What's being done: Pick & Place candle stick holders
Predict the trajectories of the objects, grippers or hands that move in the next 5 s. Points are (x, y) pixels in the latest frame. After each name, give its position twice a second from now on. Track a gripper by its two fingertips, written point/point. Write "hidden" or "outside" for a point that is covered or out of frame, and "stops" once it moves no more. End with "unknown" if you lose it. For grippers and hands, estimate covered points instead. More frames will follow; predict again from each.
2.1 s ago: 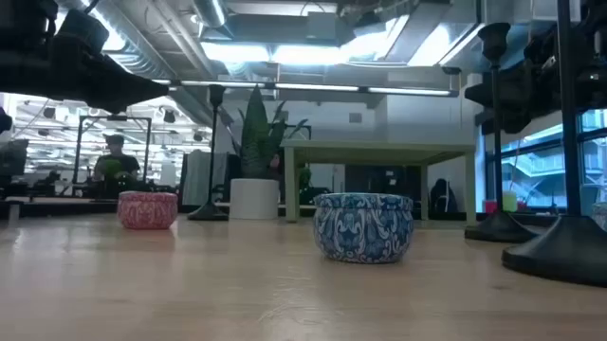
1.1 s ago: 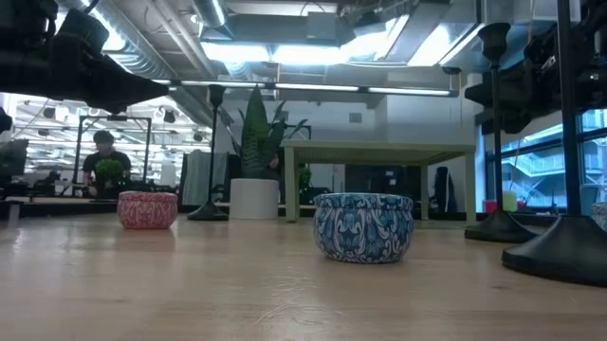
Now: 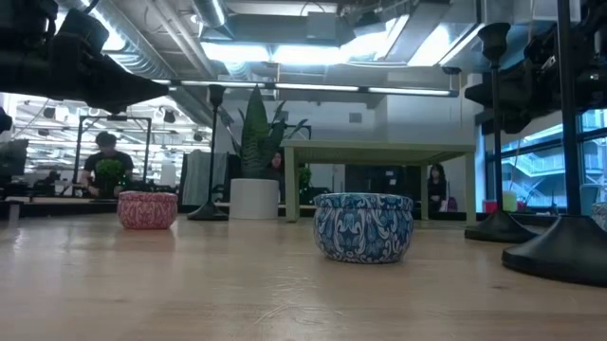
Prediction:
robot's left gripper: (167, 93)/(167, 93) (167, 93)/(167, 93) (167, 93)/(167, 93) (167, 93)/(167, 93) (170, 79)/(170, 79) (167, 48)/(167, 48) (166, 37)/(166, 36) (183, 33)/(188, 29) (191, 58)/(199, 51) (194, 114)/(205, 109) (205, 124)/(217, 121)
robot's right gripper: (465, 93)/(465, 94) (465, 93)/(465, 94) (465, 93)/(465, 94) (465, 93)/(465, 94) (471, 52)/(470, 53) (481, 27)/(480, 29) (488, 8)/(484, 23) outside/(488, 17) (437, 18)/(436, 36) (429, 9)/(429, 22) (430, 3)/(431, 16)

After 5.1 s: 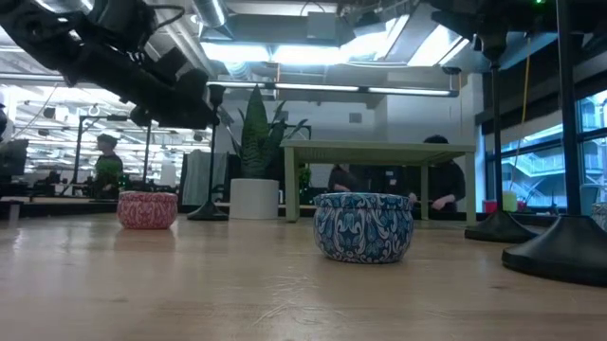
black metal candlestick holder: (211, 153) (215, 146) (218, 138) (252, 102) (293, 58) (323, 62) (319, 84) (317, 95) (317, 99) stops
robot's left gripper: (207, 127)/(219, 124) (218, 136)/(227, 134) (228, 123)/(228, 123) (255, 40)/(255, 39) (301, 6)/(301, 5) (332, 36)/(332, 36) (324, 72)/(324, 71) (318, 80)/(319, 79) (323, 90)/(323, 90) (322, 93)/(322, 92) (320, 95)/(322, 94)

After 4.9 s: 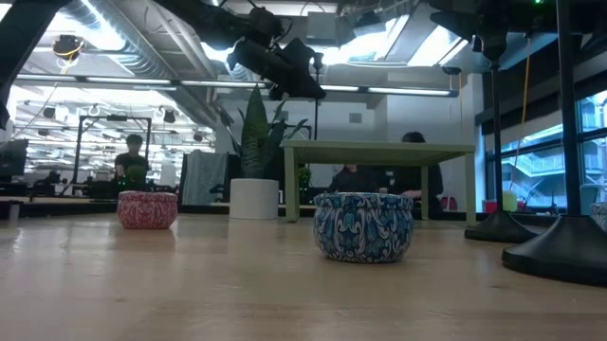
black metal candlestick holder: (499, 134) (499, 134) (499, 134) (499, 134) (499, 134) (499, 134) (499, 134) (499, 134) (482, 90) (456, 49) (411, 56)
robot's left gripper: (320, 95)/(322, 94) (315, 85)/(318, 82) (285, 50)/(288, 45) (245, 7)/(243, 2) (218, 7)/(212, 1) outside stops
robot's right gripper: (429, 3)/(430, 17) (429, 3)/(430, 17) (429, 4)/(430, 18) (426, 11)/(426, 26) (437, 4)/(422, 27) outside/(445, 16) (471, 29)/(444, 49) (484, 60)/(460, 74) (470, 43)/(462, 48) outside outside

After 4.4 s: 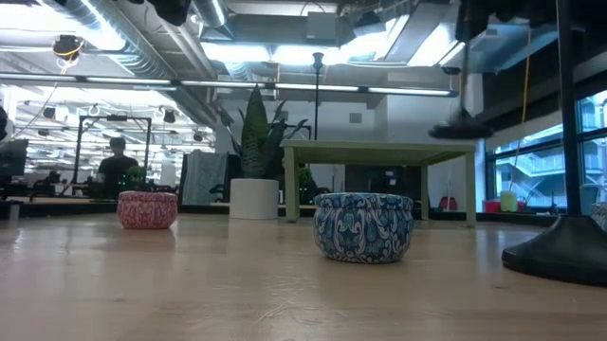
black metal candlestick holder: (465, 47) (420, 55) (376, 63) (331, 70) (328, 76) (326, 81) (326, 84) (327, 86) (326, 85) (322, 81) (320, 81)
robot's right gripper: outside outside outside (314, 33)/(315, 34) (311, 55)/(312, 56) (311, 55)/(312, 57) (309, 54)/(312, 57) (306, 51)/(310, 58) (308, 51)/(310, 54) (309, 46)/(310, 48) (305, 44)/(306, 46)

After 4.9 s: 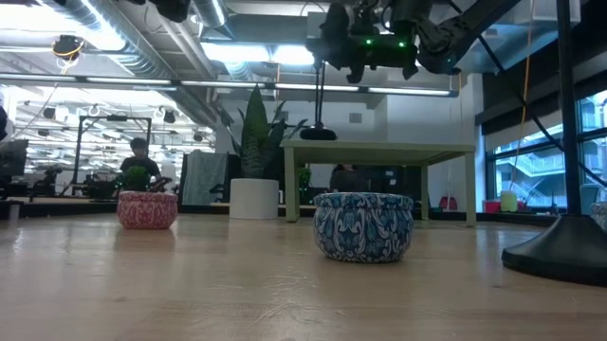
robot's right gripper: (306, 45)/(308, 47) (301, 47)/(302, 49) (299, 53)/(301, 56) (298, 51)/(300, 54) (294, 47)/(299, 55) (300, 39)/(306, 51) (325, 47)/(329, 60) (358, 31)/(356, 50) outside/(349, 6) outside outside

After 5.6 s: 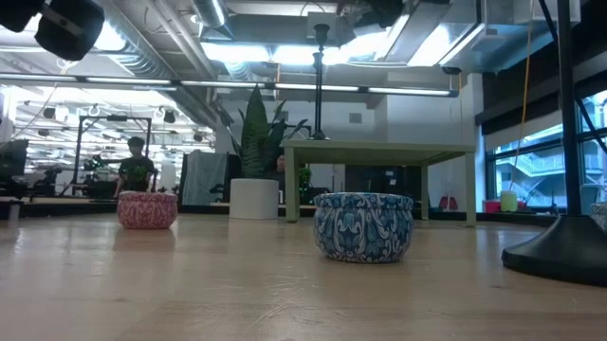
black metal candlestick holder: hidden hidden hidden (161, 17) (233, 28) (248, 34) (262, 39) (267, 46) (272, 50) (291, 34) (358, 8)
robot's right gripper: outside outside outside outside outside/(239, 2) outside/(236, 1) outside (238, 8)/(238, 10) (240, 14)/(240, 16) outside/(254, 1) outside

